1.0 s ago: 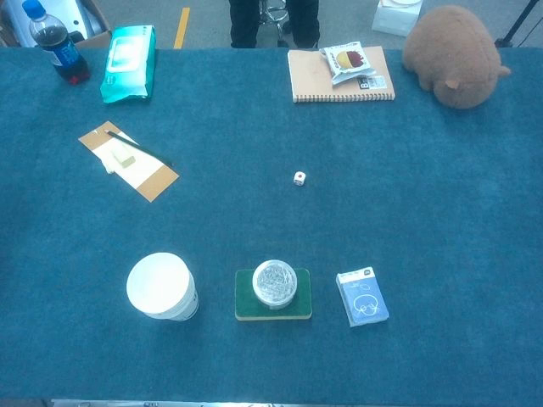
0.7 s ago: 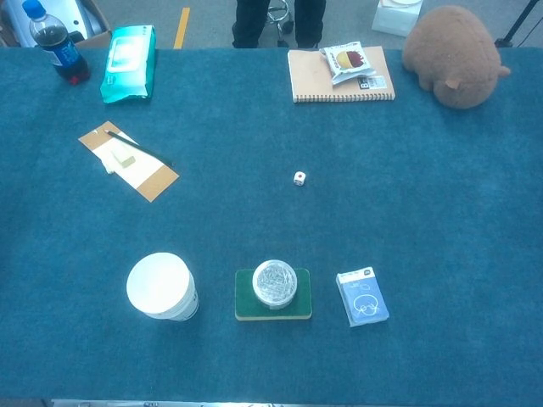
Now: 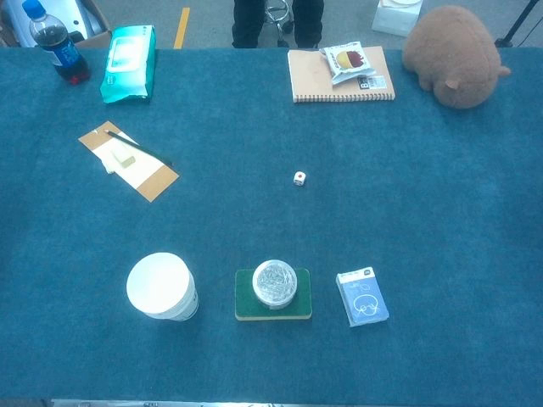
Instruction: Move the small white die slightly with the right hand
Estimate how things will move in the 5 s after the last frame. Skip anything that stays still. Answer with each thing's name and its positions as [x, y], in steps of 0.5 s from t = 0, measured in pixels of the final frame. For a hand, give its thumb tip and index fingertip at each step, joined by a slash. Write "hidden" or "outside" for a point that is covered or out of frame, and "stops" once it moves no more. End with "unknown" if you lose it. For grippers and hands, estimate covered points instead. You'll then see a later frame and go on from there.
right robot hand: outside [500, 105]/[451, 97] [394, 122]/[355, 123] [370, 144]/[342, 150] [353, 169]/[332, 176] [347, 178]/[327, 184] [343, 177]/[325, 184] [335, 175]/[316, 182] [327, 174]/[311, 182] [318, 170]/[300, 176] [310, 168]/[290, 175]

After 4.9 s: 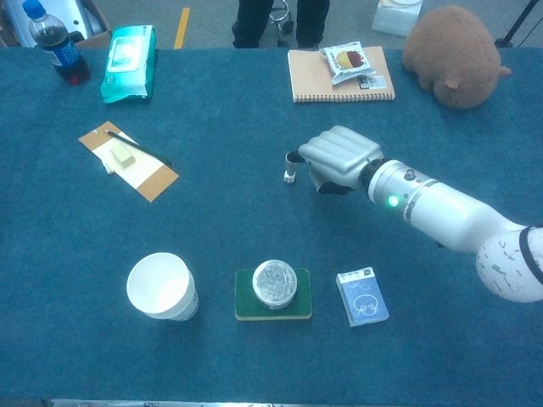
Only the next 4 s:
small white die: [289, 176] [289, 176] [289, 175] [289, 167] stops
right robot hand: [311, 167]/[290, 174] [307, 172]/[289, 178] [308, 171]/[290, 175] [311, 162]/[288, 160] [329, 137]/[294, 120] [377, 66]/[322, 30] outside outside outside

